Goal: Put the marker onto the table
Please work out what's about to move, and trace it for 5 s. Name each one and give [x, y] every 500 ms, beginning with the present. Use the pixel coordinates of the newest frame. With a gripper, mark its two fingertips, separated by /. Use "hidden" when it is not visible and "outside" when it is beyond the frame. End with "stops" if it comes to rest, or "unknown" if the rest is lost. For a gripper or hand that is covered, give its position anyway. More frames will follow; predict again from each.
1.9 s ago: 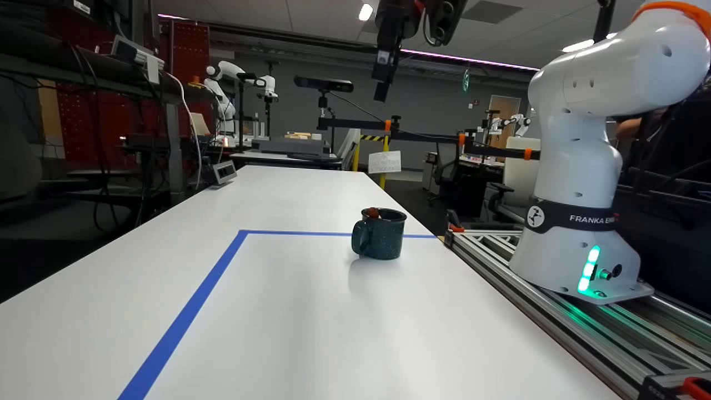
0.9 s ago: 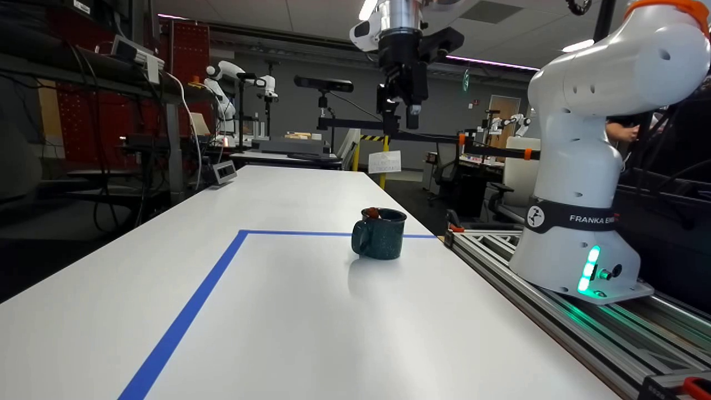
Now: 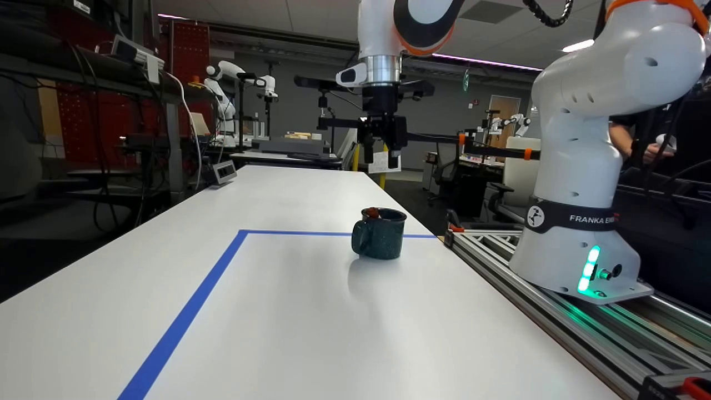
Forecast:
gripper: [369, 164]/[392, 169] [368, 180]/[391, 186] [369, 186]/[394, 191] [370, 189]/[394, 193] [370, 200]/[394, 205] [371, 212]/[387, 217] stops

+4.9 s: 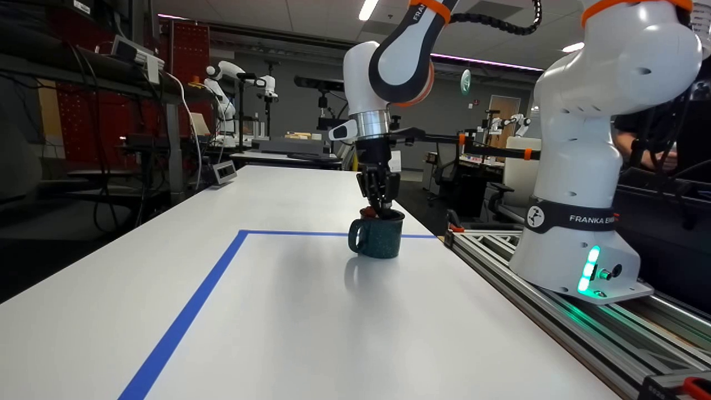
red-brown marker: [378, 229] [378, 230] [377, 218] [376, 204] [375, 191] [351, 175] [332, 172] [333, 198] [332, 221] [327, 238] [318, 244]
gripper: [377, 216]/[387, 218] [371, 217]/[381, 219] [373, 218]/[378, 219] [371, 212]/[376, 213] [369, 184]/[374, 184] [346, 158]/[351, 159] [327, 162]/[332, 164] [328, 190]/[334, 192] [325, 214]/[331, 216] [318, 234]/[324, 237] [319, 249]/[326, 252]

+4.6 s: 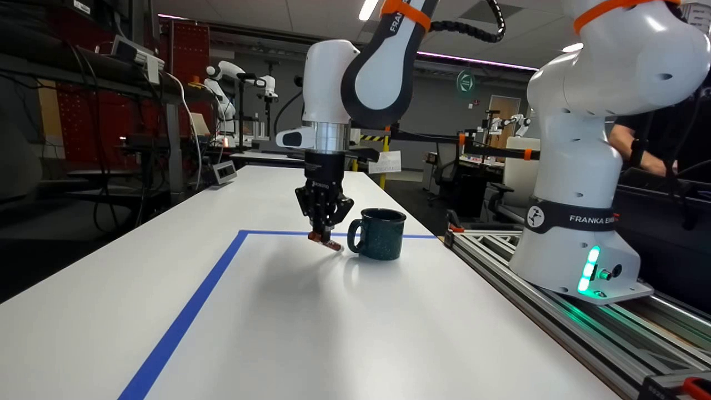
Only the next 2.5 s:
red-brown marker: [325, 241] [317, 245] [308, 249] [292, 244] [275, 238] [261, 232]
gripper: [318, 238]/[325, 241] [319, 249]/[327, 252] [302, 231]/[328, 244] [310, 182]/[331, 195] [338, 157]/[348, 164] [339, 157]/[348, 163]

